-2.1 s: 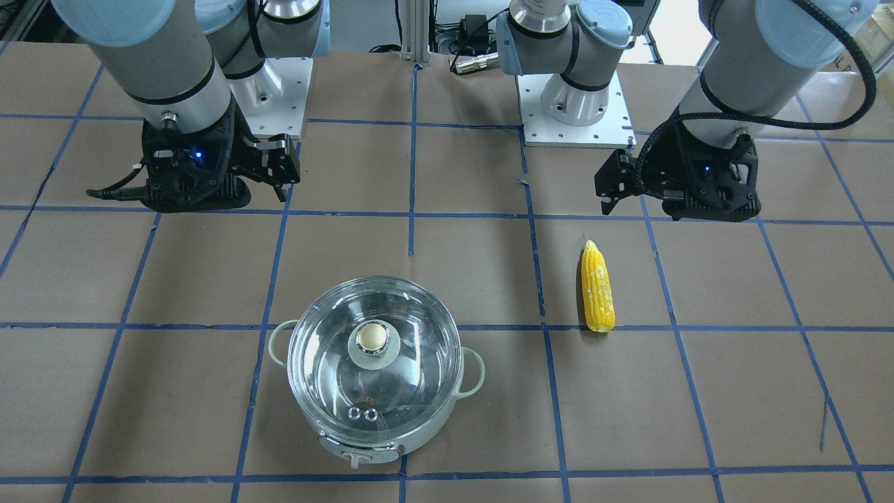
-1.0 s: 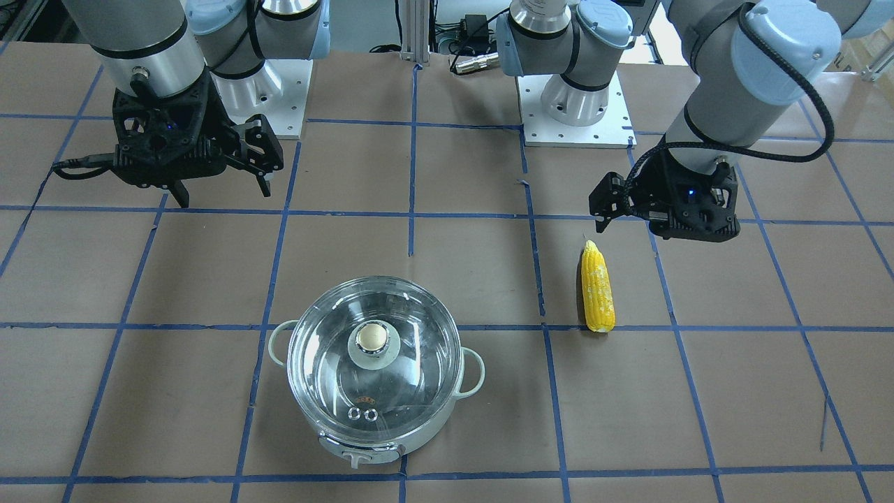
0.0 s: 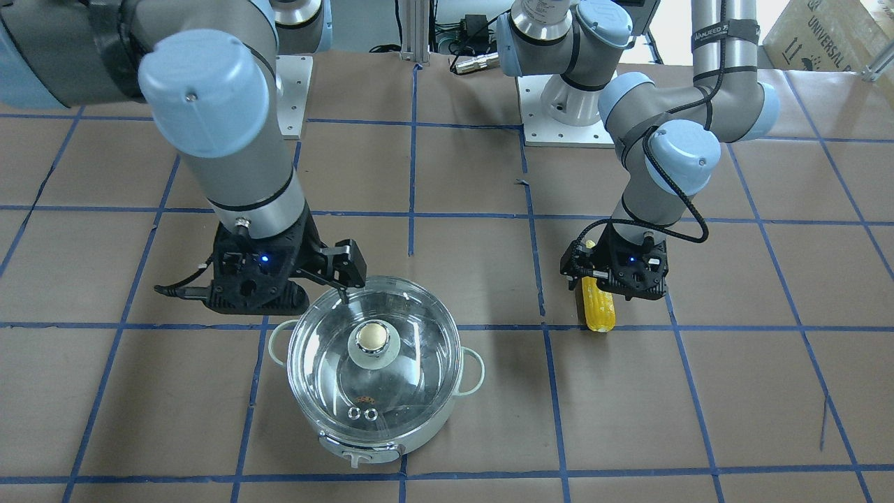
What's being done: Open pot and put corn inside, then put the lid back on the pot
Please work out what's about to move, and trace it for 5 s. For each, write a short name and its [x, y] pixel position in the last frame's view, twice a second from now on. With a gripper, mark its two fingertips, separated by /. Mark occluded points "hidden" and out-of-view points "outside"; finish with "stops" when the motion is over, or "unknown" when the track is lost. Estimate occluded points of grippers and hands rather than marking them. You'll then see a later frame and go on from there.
glass pot lid: [373, 351] [373, 351] [373, 351] [370, 351] [366, 352] [274, 339] [187, 326] [165, 319] [144, 313] stops
yellow corn cob: [598, 286] [598, 286] [598, 286] [598, 286] [598, 286] [612, 281] [608, 280] [536, 298] [465, 315] [441, 333] [418, 352]
robot's left gripper: [625, 296]/[573, 288] [638, 303]/[589, 298] [636, 300]/[589, 297] [633, 294]/[587, 296] [628, 294]/[585, 295] [613, 294]/[597, 295] [637, 283]/[626, 284] [586, 279]/[573, 281] [463, 323]/[449, 323] [408, 356]/[393, 355] [402, 367]/[388, 367]
robot's right gripper: [343, 299]/[273, 298] [397, 339]/[331, 334] [402, 343]/[340, 338] [388, 345]/[354, 343] [379, 330]/[342, 328] [289, 319]/[247, 320] [182, 309]/[138, 314] [152, 305]/[111, 310] [152, 300]/[111, 305] stops

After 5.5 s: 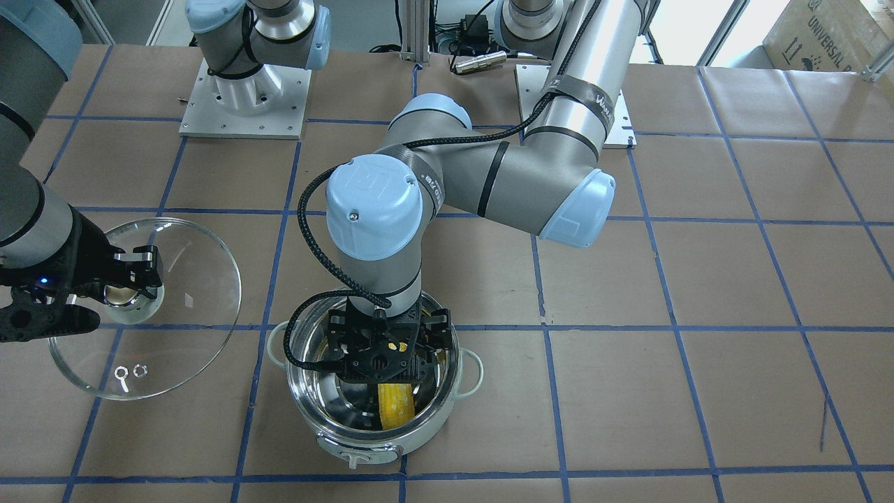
glass pot lid: [144, 307] [195, 313] [245, 320] [292, 327] [325, 339] [358, 350] [374, 355] stops
robot's left gripper: [425, 362]/[367, 363] [503, 376]/[436, 373] [635, 299]/[567, 293] [674, 218]/[607, 213] [671, 208]/[605, 205] [673, 205]/[607, 203] [673, 205]/[608, 207] stops
robot's right gripper: [152, 295]/[111, 300] [164, 280]/[123, 283] [210, 281]/[170, 281] [317, 318]/[278, 315] [374, 352]/[338, 347] [394, 354]/[359, 350] [391, 348]/[356, 344] [392, 351]/[357, 347] [390, 349]/[355, 345] [390, 345]/[356, 341] [396, 345]/[350, 340]

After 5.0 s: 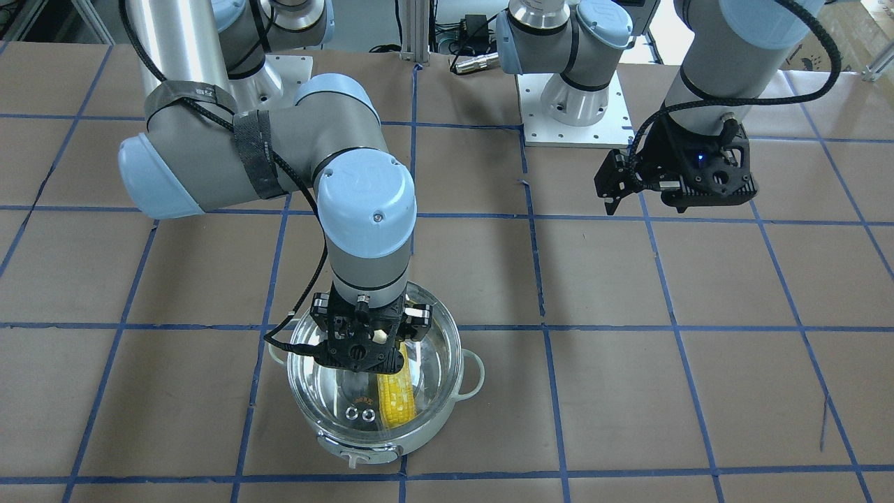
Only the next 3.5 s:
robot's left gripper: [675, 209]/[611, 212] [675, 208]/[611, 211] [675, 208]/[610, 211] [672, 206]/[608, 210] [652, 205]/[590, 209] [628, 205]/[568, 210] stops
robot's right gripper: [394, 345]/[352, 340] [399, 344]/[332, 339] [322, 279]/[247, 287] [253, 226]/[178, 232] [249, 200]/[175, 204] [241, 202]/[165, 204] [242, 208]/[167, 210] [244, 210]/[169, 212]

